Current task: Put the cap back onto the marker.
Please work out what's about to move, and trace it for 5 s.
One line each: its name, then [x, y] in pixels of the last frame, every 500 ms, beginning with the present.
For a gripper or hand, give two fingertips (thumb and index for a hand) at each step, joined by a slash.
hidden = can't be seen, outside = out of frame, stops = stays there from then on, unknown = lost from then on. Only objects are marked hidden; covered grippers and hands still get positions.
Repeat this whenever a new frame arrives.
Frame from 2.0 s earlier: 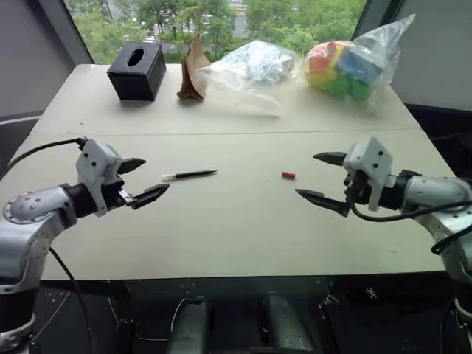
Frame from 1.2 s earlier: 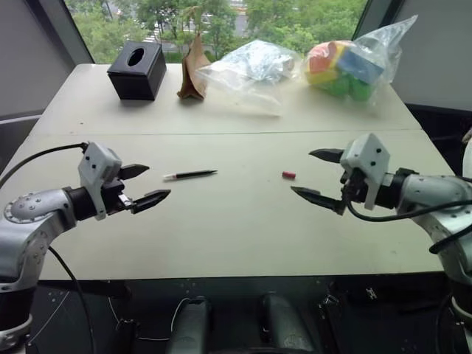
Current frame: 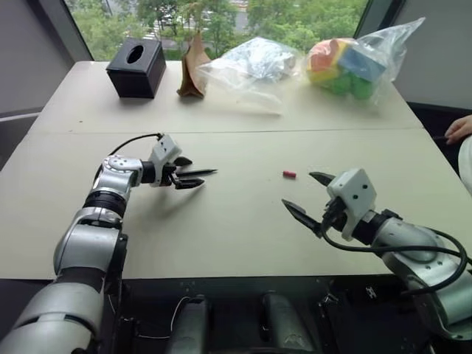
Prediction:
black marker: [190, 175] [190, 175] [187, 178] [189, 180] [190, 182] [188, 183] [183, 184] [193, 186] [215, 189] [220, 188] [219, 189]
red marker cap: [288, 175] [288, 175] [288, 175] [288, 175] [288, 175] [288, 175] [287, 175] [282, 176] [273, 179] [264, 183] [262, 186]
left gripper: [193, 162]/[205, 181] [192, 166]/[198, 176] [190, 173]/[193, 179] [193, 176]/[195, 180] [195, 177]/[197, 182] [192, 179]/[194, 183] [188, 180]/[190, 185] [198, 181]/[200, 186] [218, 186]/[219, 191] [222, 185]/[223, 191] [222, 186]/[223, 192]
right gripper: [308, 173]/[282, 199] [315, 172]/[287, 197] [313, 167]/[285, 193] [307, 162]/[282, 186] [300, 159]/[282, 181] [293, 163]/[279, 181] [285, 167]/[276, 180] [278, 173]/[275, 178] [269, 176]/[267, 182] [260, 180]/[258, 187] [257, 183]/[256, 188]

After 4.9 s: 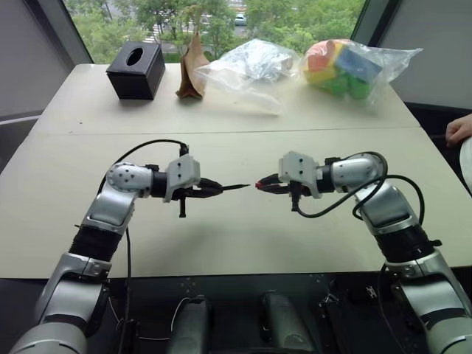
red marker cap: [263, 185] [258, 187] [259, 185] [261, 184] [265, 184] [262, 186] [260, 188] [254, 189] [249, 189] stops
right gripper: [258, 182]/[257, 188] [254, 184]/[251, 190] [255, 182]/[254, 189] [257, 181]/[255, 188] [260, 181]/[259, 188] [258, 183]/[257, 190] [255, 185]/[254, 192] [249, 186]/[248, 192] [243, 185]/[242, 192] [241, 189]/[241, 195] [240, 188]/[240, 195]
human hand: [449, 145]/[446, 139] [449, 147]/[447, 141] outside outside outside outside outside outside outside [440, 132]/[393, 122] [431, 128]/[388, 129]

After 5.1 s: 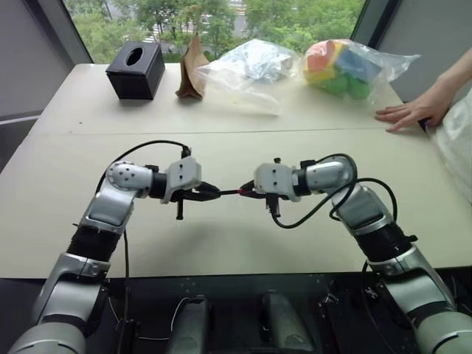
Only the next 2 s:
black marker: [217, 193] [216, 194] [190, 202] [155, 192] [140, 192]
red marker cap: [246, 191] [245, 190] [218, 193] [172, 173] [151, 169]
left gripper: [220, 190]/[221, 196] [219, 190]/[221, 196] [194, 198]/[196, 204] [158, 188]/[162, 191] [142, 189]/[146, 190]
right gripper: [240, 188]/[240, 195] [239, 186]/[238, 195] [260, 164]/[258, 198] [264, 162]/[253, 194] [265, 161]/[252, 192]

